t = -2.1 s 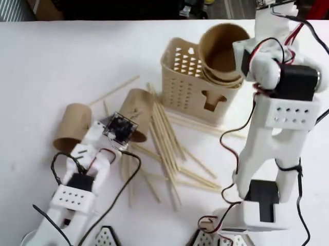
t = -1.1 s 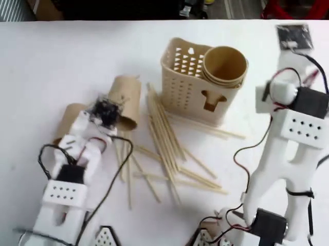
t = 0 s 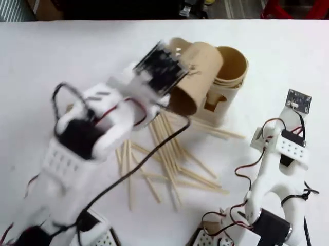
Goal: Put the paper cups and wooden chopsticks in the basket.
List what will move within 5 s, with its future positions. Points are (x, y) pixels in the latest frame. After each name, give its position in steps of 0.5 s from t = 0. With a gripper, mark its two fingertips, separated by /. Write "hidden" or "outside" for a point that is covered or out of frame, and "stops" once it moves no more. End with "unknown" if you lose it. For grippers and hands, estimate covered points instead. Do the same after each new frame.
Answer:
brown paper cup: (195, 78) (213, 68) (221, 65) (223, 66) stops
brown paper cup: (72, 128) (72, 128) (72, 128) (72, 128) (72, 128) hidden hidden (74, 129) (75, 128) (75, 125) (89, 116)
left gripper: (174, 79)/(185, 90) (195, 68)/(206, 78) (203, 54)/(213, 61) (203, 42)/(220, 41) (193, 39)/(219, 32) (151, 62)/(176, 63) (104, 85)/(128, 92) (53, 109)/(72, 114) (57, 128)/(72, 136) (63, 130)/(73, 134) (75, 122)/(86, 128)
right gripper: (263, 132)/(278, 138) (259, 133)/(274, 139) (259, 134)/(273, 139) stops

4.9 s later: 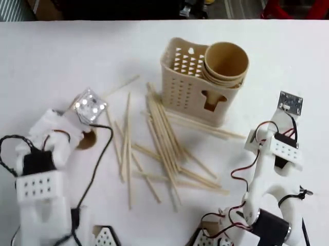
brown paper cup: (223, 70) (223, 70) (223, 70) (223, 70) (223, 70) (223, 70) (223, 70) (223, 70) (222, 75) (221, 81) (223, 74)
brown paper cup: (225, 67) (225, 67) (225, 67) (225, 67) (225, 67) (225, 67) (225, 67) (225, 67) (223, 72) (222, 80) (223, 72)
brown paper cup: (82, 122) (118, 92) (151, 80) (183, 72) (215, 64) (225, 61) (227, 57) (226, 61) (224, 70) (222, 78) (224, 69)
left gripper: (69, 128)/(80, 133) (99, 100)/(111, 108) (131, 85)/(143, 94) (165, 74)/(175, 83) (198, 62)/(207, 71) (208, 51)/(216, 59) (214, 36)/(226, 38) (209, 32)/(230, 28) (205, 55)/(221, 61) (206, 71)/(217, 81) (197, 52)/(213, 61)

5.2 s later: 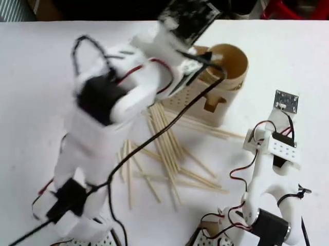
left gripper: (193, 45)/(211, 53) (128, 74)/(143, 79) (63, 103)/(72, 101) (64, 124)/(72, 125) (64, 137)/(72, 138) (63, 142)/(71, 142) stops
right gripper: (256, 134)/(270, 139) (256, 134)/(270, 139) (256, 134)/(270, 139) (258, 133)/(272, 138) (242, 134)/(259, 134) (189, 136)/(206, 129) (159, 133)/(178, 123) (154, 133)/(173, 124) (157, 138)/(172, 131) (158, 138)/(170, 132) (158, 139)/(168, 133)

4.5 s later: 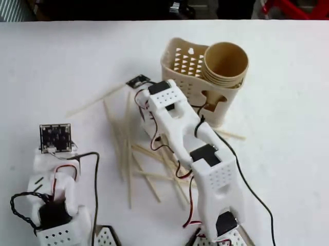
wooden chopstick: (162, 135) (161, 135) (161, 135) (158, 136) (155, 137) (153, 137) (151, 135) (150, 134) (152, 135) (154, 136) (155, 135)
wooden chopstick: (164, 132) (164, 133) (163, 133) (160, 134) (158, 135) (156, 135) (155, 134) (154, 132) (155, 133) stops
right gripper: (158, 138)/(170, 132) (158, 139)/(168, 133) (158, 140)/(167, 135) (157, 142)/(166, 137) (156, 143)/(164, 139) (153, 144)/(163, 139) (149, 143)/(162, 137) (145, 136)/(163, 129) (146, 140)/(164, 133) (148, 142)/(164, 136) (153, 139)/(161, 135)

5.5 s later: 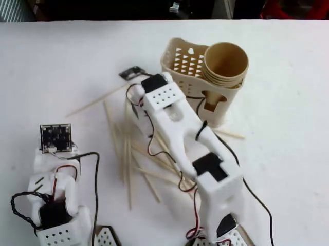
wooden chopstick: (154, 131) (148, 109) (141, 86) (138, 66) hidden hidden (177, 63) stops
wooden chopstick: (156, 130) (151, 109) (146, 88) (142, 68) hidden hidden hidden (189, 60) stops
left gripper: (64, 142)/(72, 142) (64, 142)/(72, 142) (64, 142)/(72, 142) (64, 142)/(72, 142) (64, 142)/(72, 142) (64, 142)/(72, 142) (58, 142)/(71, 142) (41, 141)/(74, 143) (65, 134)/(99, 143) (98, 128)/(128, 135) (107, 131)/(136, 136)
right gripper: (152, 134)/(159, 130) (145, 110)/(153, 106) (139, 87)/(146, 83) (133, 58)/(141, 55) (167, 18)/(176, 15) (175, 22)/(191, 19) (176, 48)/(199, 45) (184, 109)/(206, 104) (193, 122)/(215, 120) (199, 119)/(221, 118) (199, 119)/(221, 118)

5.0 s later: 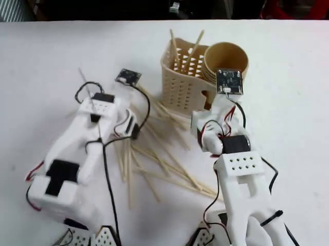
wooden chopstick: (137, 162) (110, 157) (107, 157) (105, 163) (105, 163) (105, 163) (105, 163) hidden (105, 163) stops
wooden chopstick: (126, 135) (118, 133) (115, 123) (113, 92) (118, 49) (143, 35) (164, 28) (176, 37) (174, 58) stops
wooden chopstick: (130, 163) (108, 159) (103, 153) (94, 146) (87, 143) hidden hidden hidden (87, 143) stops
left gripper: (107, 131)/(136, 136) (115, 129)/(122, 131) (112, 120)/(120, 122) (109, 94)/(116, 96) (114, 58)/(120, 60) (139, 27)/(147, 29) (161, 14)/(169, 15) (172, 27)/(182, 30) (151, 43)/(175, 49) (97, 69)/(126, 75) (81, 101)/(109, 108)

